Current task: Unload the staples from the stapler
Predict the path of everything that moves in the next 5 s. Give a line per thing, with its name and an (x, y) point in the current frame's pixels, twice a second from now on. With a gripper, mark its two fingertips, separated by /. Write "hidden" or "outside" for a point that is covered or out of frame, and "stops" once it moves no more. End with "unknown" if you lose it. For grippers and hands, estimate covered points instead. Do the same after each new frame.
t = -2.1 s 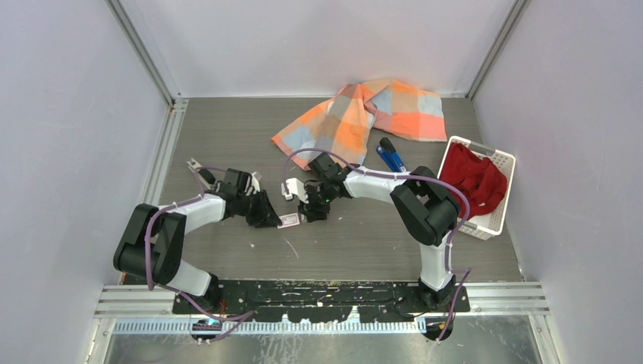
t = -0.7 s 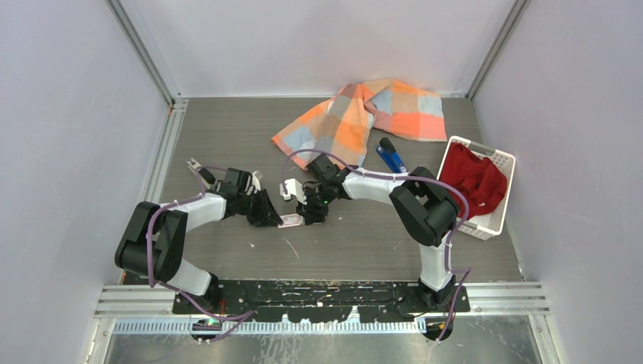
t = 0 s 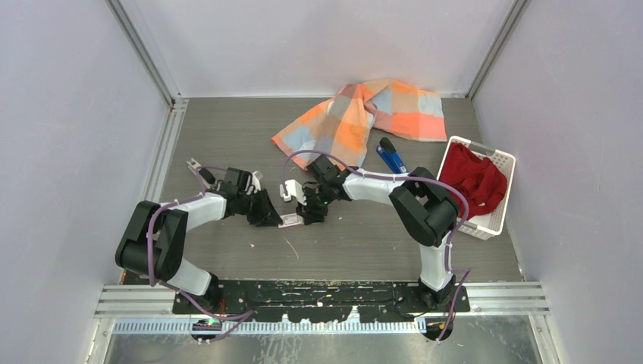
robot's right gripper: (305, 224)/(304, 213) (305, 224)/(303, 214) (305, 225)/(303, 214) (305, 227)/(302, 214) (315, 225)/(312, 209) (313, 224)/(311, 213) (310, 229)/(308, 213) (323, 210)/(325, 203) (317, 221)/(319, 219) (314, 222)/(316, 221) (313, 222)/(314, 221)

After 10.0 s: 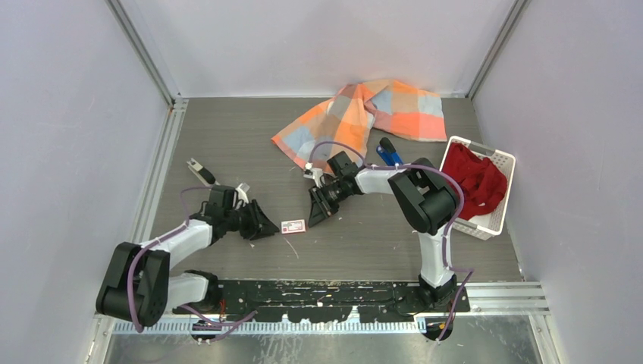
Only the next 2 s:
robot's left gripper: (274, 232)/(278, 229) (279, 234)/(282, 232) (283, 234)/(286, 232) (277, 232)/(282, 228) (254, 194)/(273, 191)
robot's right gripper: (309, 226)/(311, 225) (306, 229)/(307, 228) (305, 229)/(306, 229) (310, 224)/(313, 221) (334, 184)/(343, 161)

